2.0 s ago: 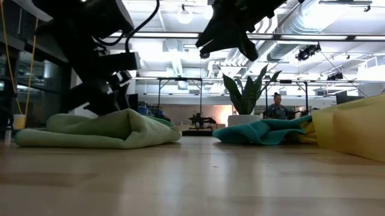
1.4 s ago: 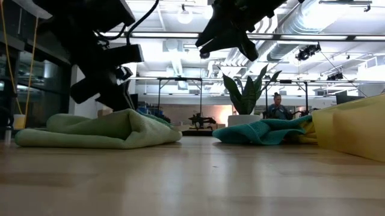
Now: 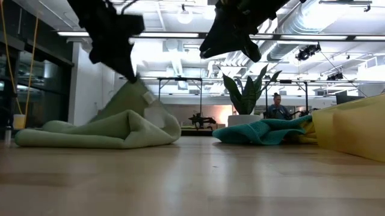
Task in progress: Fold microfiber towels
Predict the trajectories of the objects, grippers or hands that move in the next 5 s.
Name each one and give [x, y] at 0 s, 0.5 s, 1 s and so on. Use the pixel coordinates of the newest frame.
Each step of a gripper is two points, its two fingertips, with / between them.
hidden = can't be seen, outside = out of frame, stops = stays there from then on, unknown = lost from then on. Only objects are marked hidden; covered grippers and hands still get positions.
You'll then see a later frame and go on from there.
light green microfiber towel: [111, 122] [100, 130] stops
robot's left gripper: [133, 75]/[133, 75] [97, 101]/[97, 101] [104, 102]/[105, 103] [90, 88]/[93, 85] [50, 111]/[60, 105] [58, 120]/[68, 115] [58, 112]/[67, 104] [45, 103]/[48, 97] [46, 109]/[52, 104] [58, 120]/[70, 111] [58, 120]/[69, 111]

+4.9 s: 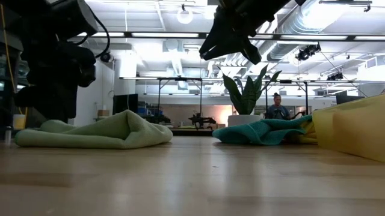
light green microfiber towel: [99, 132] [98, 131] [95, 130] [91, 128] [90, 128] [88, 128] [89, 128] [89, 128] [88, 130] [90, 130] [112, 130]
robot's left gripper: [59, 120]/[70, 111] [59, 115]/[67, 106] [50, 107]/[50, 106] [34, 100]/[34, 100] [25, 103]/[25, 103] [21, 109]/[22, 106] [13, 97]/[17, 83] [60, 65]/[64, 51] [84, 97]/[85, 97] [64, 128]/[64, 128] [84, 139]/[84, 139]
robot's right gripper: [200, 54]/[203, 58] [200, 53]/[203, 58] [200, 53]/[203, 58] [200, 53]/[203, 58] [200, 53]/[204, 58] [200, 54]/[204, 59] [200, 54]/[204, 59] [200, 54]/[204, 59] [193, 43]/[196, 49] stops

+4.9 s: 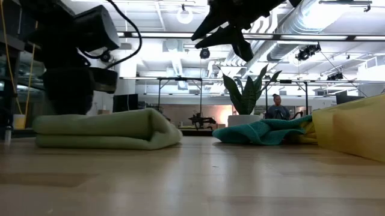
light green microfiber towel: [107, 130] [131, 131] [131, 131] [131, 132] [135, 133] [135, 133] [135, 133] [134, 133] [140, 133] [177, 132] [202, 130]
robot's left gripper: [78, 139]/[78, 139] [104, 133]/[104, 133] [109, 86]/[109, 86] [94, 91]/[94, 91] [96, 88]/[96, 88] [95, 53]/[95, 53] [94, 55]/[94, 55] [94, 54]/[94, 54] [94, 54]/[94, 54] [95, 53]/[95, 53] [102, 46]/[102, 46]
robot's right gripper: [192, 40]/[195, 46] [197, 48]/[201, 54] [172, 98]/[177, 104] [183, 139]/[189, 143] [194, 96]/[199, 101] [199, 103]/[215, 115] [192, 133]/[217, 148] [187, 130]/[211, 147] [173, 131]/[192, 148] [216, 141]/[217, 142] [242, 111]/[242, 112]

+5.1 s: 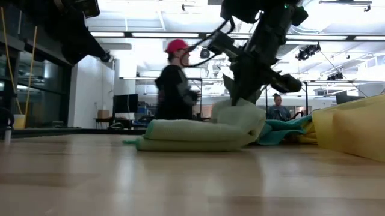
light green microfiber towel: [203, 130] [191, 127] [184, 126] [184, 125] [180, 124] [177, 125] [176, 128] [176, 128] [173, 130] stops
robot's left gripper: [103, 48]/[103, 48] [120, 88]/[120, 88] [120, 139]/[120, 139] [132, 143]/[132, 143] [136, 140]/[136, 140] [138, 139]/[138, 139] [138, 139]/[138, 139] [137, 137]/[137, 137] [137, 137]/[137, 137] [135, 137]/[135, 137] [91, 110]/[91, 110]
robot's right gripper: [234, 108]/[234, 108] [208, 95]/[208, 95] [203, 97]/[203, 97] [183, 98]/[183, 98] [168, 96]/[168, 96] [156, 106]/[156, 106] [147, 87]/[158, 104] [181, 94]/[186, 99] [167, 103]/[168, 104] [170, 117]/[171, 117] [181, 72]/[183, 75]

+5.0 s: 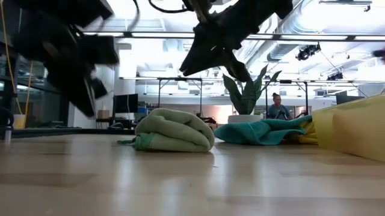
light green microfiber towel: [173, 131] [173, 131] [173, 131] [173, 131] [173, 123] [208, 80] [310, 8] [357, 42] hidden hidden hidden
robot's left gripper: [91, 110]/[91, 110] [96, 23]/[96, 23] [97, 18]/[97, 18] [97, 19]/[97, 19] stops
robot's right gripper: [181, 72]/[183, 75] [193, 92]/[213, 108] [179, 121]/[203, 137] [178, 136]/[201, 151] [178, 137]/[178, 137] [199, 47]/[199, 47] outside outside outside outside outside

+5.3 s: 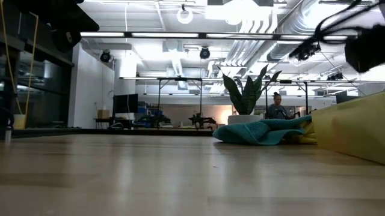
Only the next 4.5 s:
teal microfiber towel: [262, 131] [262, 131] [255, 131] [248, 131] [233, 132] [205, 134] [202, 134] stops
robot's left gripper: [96, 21]/[96, 21] [96, 21]/[96, 21] [96, 21]/[96, 21] [95, 21]/[95, 21] [95, 21]/[95, 21] [98, 23]/[98, 23] [127, 53]/[127, 53] [161, 97]/[160, 97] [165, 130]/[159, 129] [168, 127]/[163, 127]
robot's right gripper: outside [374, 32]/[373, 53] [247, 100]/[261, 108] [243, 129]/[245, 130] [162, 123]/[162, 123] [184, 96]/[184, 96] [212, 51]/[213, 52] [226, 51]/[226, 52] [221, 55]/[221, 56] [222, 57]/[222, 57]

